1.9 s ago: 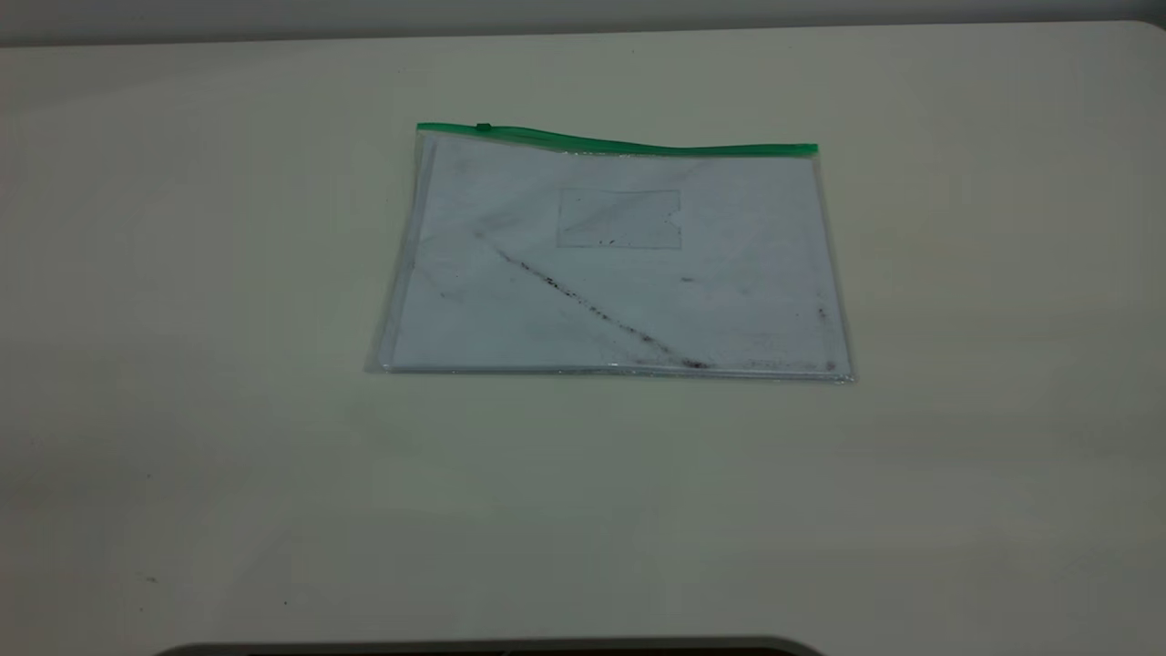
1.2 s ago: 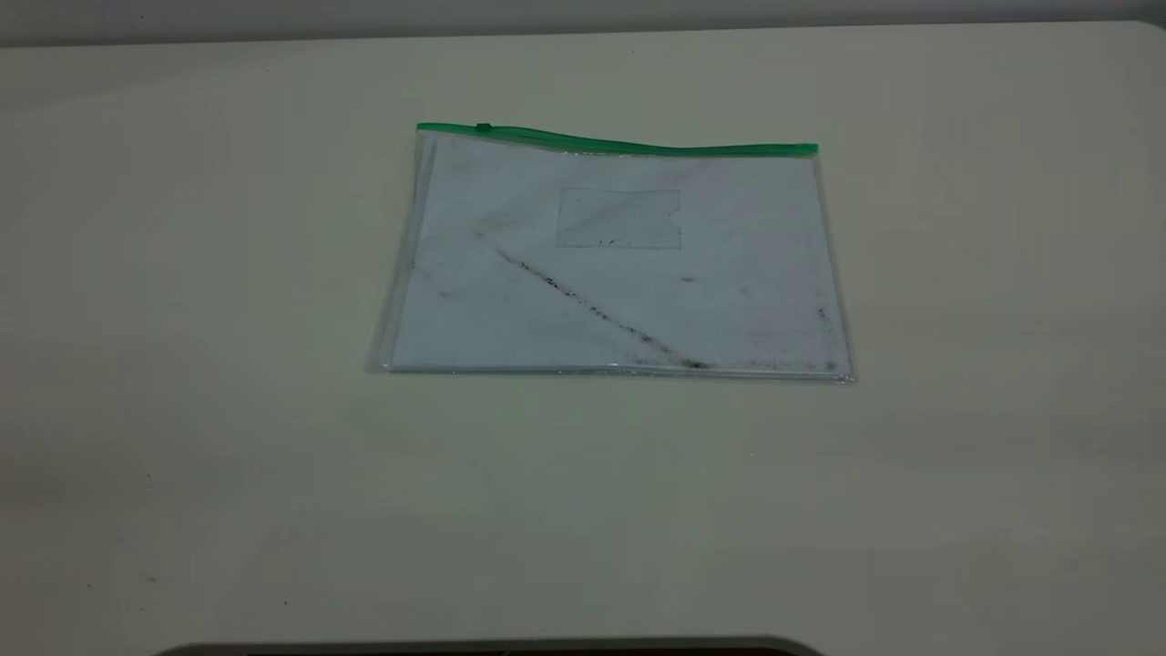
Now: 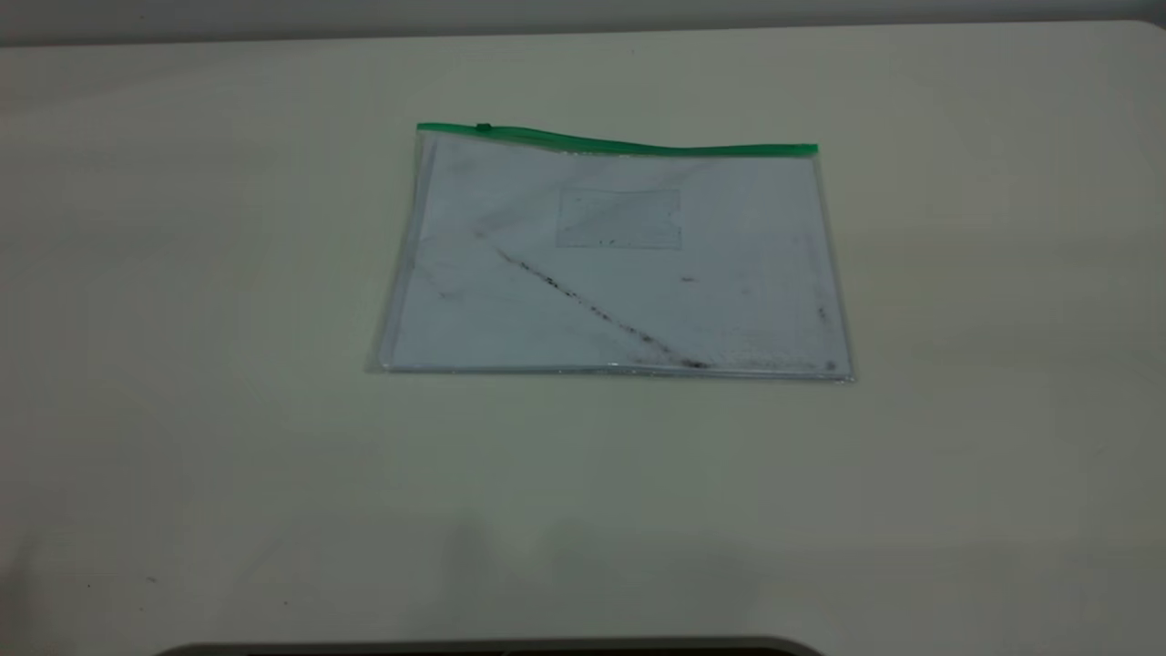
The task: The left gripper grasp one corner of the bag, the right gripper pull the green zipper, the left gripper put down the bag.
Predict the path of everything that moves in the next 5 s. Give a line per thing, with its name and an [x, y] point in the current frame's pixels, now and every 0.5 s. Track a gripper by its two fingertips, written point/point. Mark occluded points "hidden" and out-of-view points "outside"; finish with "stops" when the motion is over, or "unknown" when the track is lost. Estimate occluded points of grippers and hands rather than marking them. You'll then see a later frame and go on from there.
clear plastic bag with green zip strip: [616, 257] [616, 257] [616, 257] [616, 257] [616, 257] [616, 257] [616, 255] [610, 239] [588, 253] [608, 277] [612, 279]
green zipper slider: [483, 128] [483, 128] [483, 128] [483, 128] [483, 128] [483, 126] [489, 114] [525, 56] [553, 60] [597, 73] [607, 69]
robot's left gripper: outside outside [318, 63]/[367, 46] [356, 122]/[401, 107] [391, 156]/[432, 140] [423, 167]/[459, 148] [480, 173]/[492, 166] [492, 90]/[493, 91] [503, 83]/[503, 86] [575, 120]/[574, 124] [574, 110]/[574, 114]
robot's right gripper: outside outside outside [1152, 77]/outside [1065, 65]/[1140, 68] [1064, 58]/[1139, 59] outside outside [712, 5]/outside [708, 2]/outside [664, 16]/outside

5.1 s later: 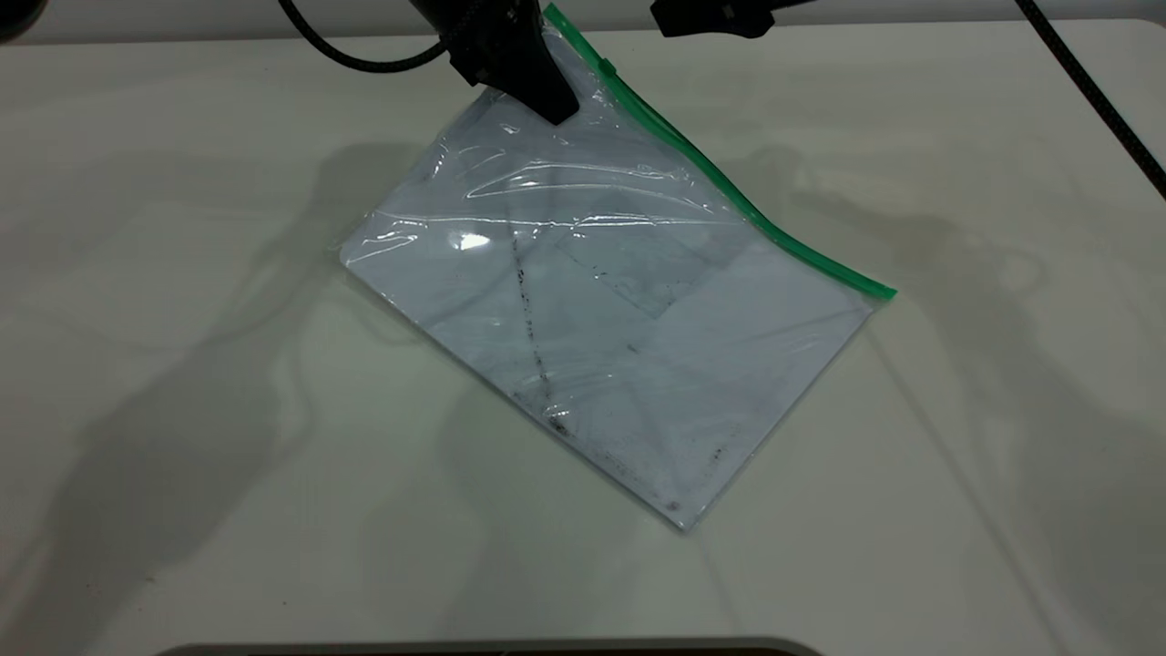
clear plastic bag with green zip strip: [612, 279] [621, 268] [633, 256] [638, 254] [639, 253] [621, 222] [594, 177] [590, 154] [590, 155] [579, 192] [596, 244]
green zipper slider: [607, 67] [616, 60] [626, 47] [631, 47] [632, 47] [656, 53] [691, 60] [776, 104] [840, 137] [835, 162] [838, 199]
robot's left gripper: [574, 110]/[574, 114] [590, 99]/[589, 103] [607, 79]/[605, 83] [609, 77]/[607, 82] [610, 76]/[608, 81] [589, 46]/[589, 50] outside outside outside [495, 13]/[496, 15] [534, 66]/[555, 69]
robot's right gripper: [658, 12]/outside [627, 26]/outside [626, 43]/[650, 12] [608, 49]/[630, 23] [623, 36]/[625, 34] [642, 53]/[644, 51] [692, 54]/[694, 52] [774, 95]/[776, 93] [840, 133]/[842, 131] [844, 147]/[867, 131] [844, 142]/[884, 122]

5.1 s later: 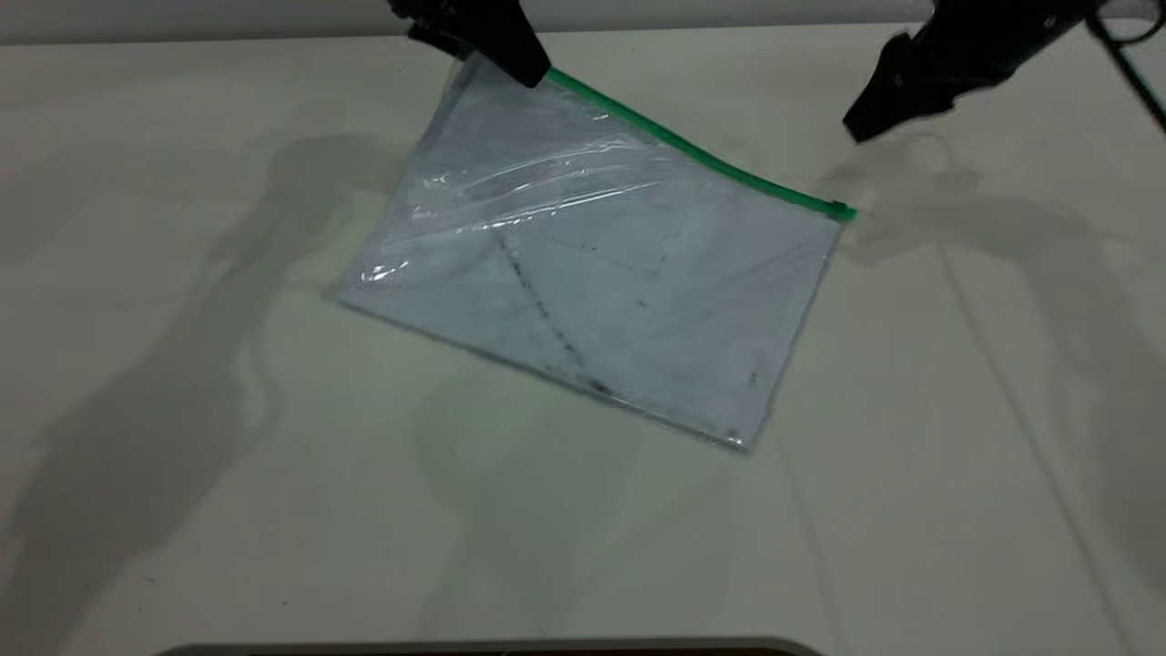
robot's left gripper: [520, 71]/[551, 75] outside outside outside outside outside outside outside outside outside outside
robot's right gripper: [848, 130]/[889, 110] outside outside outside outside outside outside outside outside outside outside

